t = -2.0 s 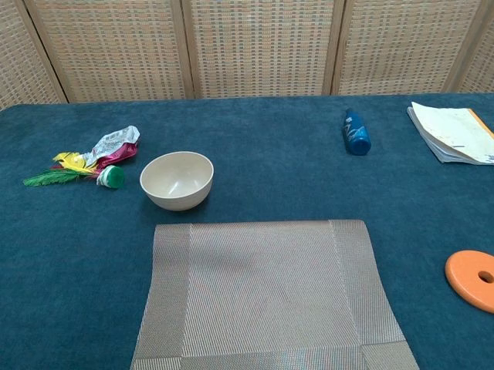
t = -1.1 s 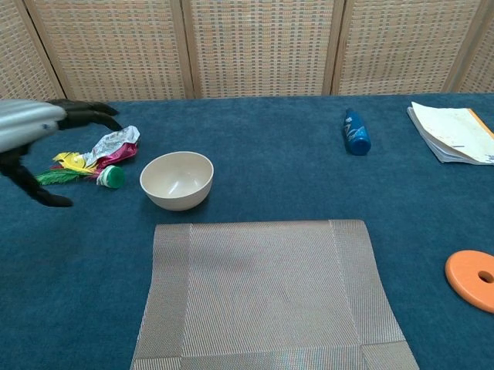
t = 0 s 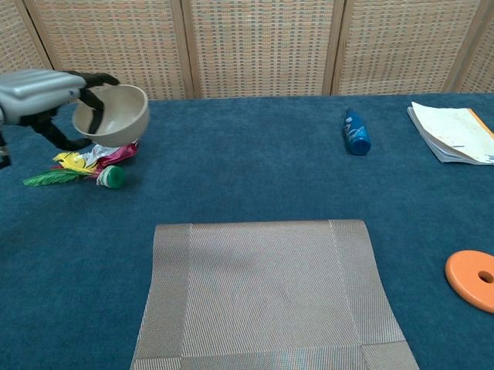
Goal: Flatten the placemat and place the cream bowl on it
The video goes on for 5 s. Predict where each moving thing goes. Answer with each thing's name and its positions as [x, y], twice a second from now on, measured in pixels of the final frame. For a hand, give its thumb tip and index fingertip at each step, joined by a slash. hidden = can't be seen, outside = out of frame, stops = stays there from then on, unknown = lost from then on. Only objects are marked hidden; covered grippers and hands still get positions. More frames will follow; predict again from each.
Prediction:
cream bowl: [111, 116] [12, 157] [10, 173] stops
grey woven placemat: [269, 301] [269, 301] [269, 301] [269, 301] [269, 301] [269, 301] [270, 300] [273, 297] [274, 296] [273, 296] [267, 289]
left robot hand: [90, 142]/[91, 132] [0, 179]/[0, 166] [12, 178]/[25, 99] [75, 271]/[135, 217] [97, 365]/[163, 334] [104, 368]/[168, 366] [123, 368]/[182, 368] [141, 368]/[193, 368] [159, 368]/[178, 367] [182, 312]/[187, 311] [196, 191]/[200, 187]

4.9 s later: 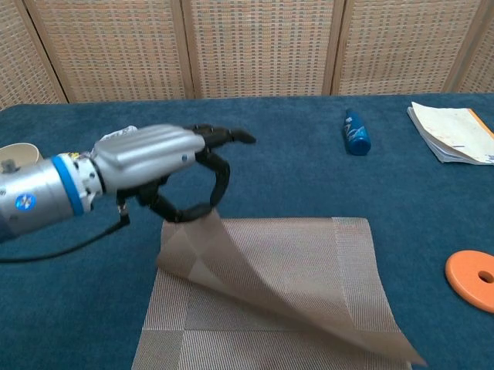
grey woven placemat: [269, 297] [259, 256] [250, 256] [250, 256] [250, 256] [250, 256] [250, 256] [245, 251] [242, 248] [242, 250] [264, 260]
left robot hand: [208, 208]/[213, 204] [145, 122]/[148, 118] [109, 119]/[122, 45] outside outside outside outside outside outside outside outside
right robot hand: outside outside outside outside [463, 296]/[358, 215] [420, 327]/[316, 268] [404, 335]/[304, 280] [380, 319]/[290, 265] [373, 305]/[302, 269] [366, 291]/[335, 285] [395, 276]/[395, 288]

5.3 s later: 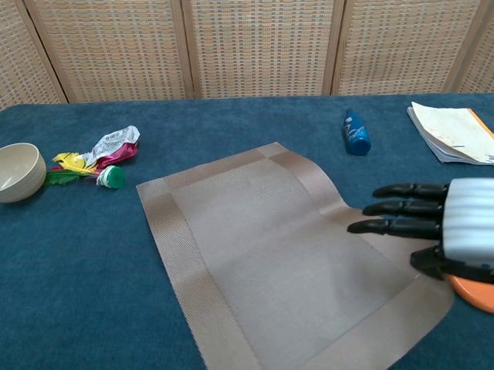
grey woven placemat: [292, 268] [367, 243] [373, 216] [373, 218] [373, 218] [373, 218] [373, 218] [373, 218] [374, 217] [378, 214] [379, 214]
left robot hand: outside outside outside [17, 179]/[23, 81] [96, 197]/[120, 135] [169, 227]/[205, 193] [201, 254]/[237, 228] [209, 257]/[244, 232] [220, 256]/[252, 234] [235, 247]/[258, 236] [241, 244]/[257, 240]
right robot hand: [438, 266]/[443, 279] [467, 153]/[455, 155] [492, 123]/[404, 73] outside outside outside outside outside outside outside outside

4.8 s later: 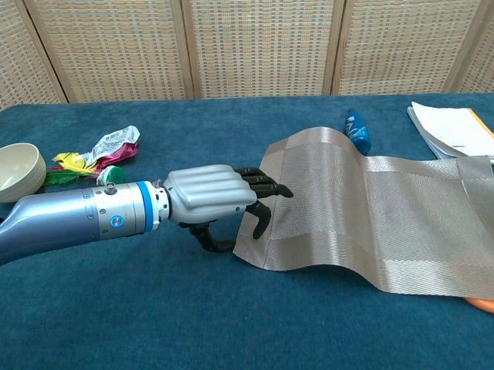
grey woven placemat: [378, 214] [380, 214] [380, 215] [337, 229] [290, 242] [263, 252] [248, 260] [234, 266] [229, 271] stops
left robot hand: [237, 244]/[256, 237] [246, 242]/[258, 244] [253, 235]/[260, 236] [177, 209]/[184, 210] [114, 225]/[121, 227] [82, 263]/[89, 267] [64, 285]/[70, 289] [45, 299]/[51, 304] [23, 318]/[66, 297] [2, 291]/[78, 232] [0, 189]/[19, 133]

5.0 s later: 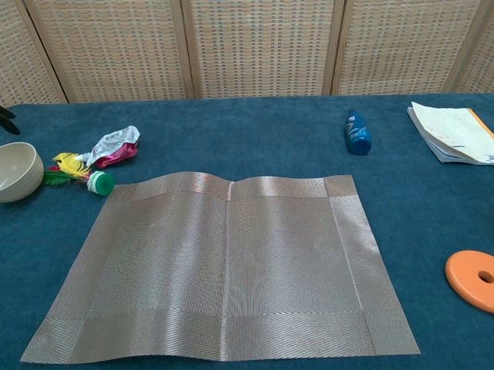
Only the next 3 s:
cream bowl: [8, 172] [8, 172] [15, 166] [43, 142] [138, 151] [186, 211] [214, 232]
left robot hand: [0, 189]/[19, 133] [0, 189]/[2, 177] [0, 186]/[0, 173] [20, 168]/[20, 161] [109, 177]/[109, 169] [152, 234]/[154, 229] [159, 264]/[198, 219]

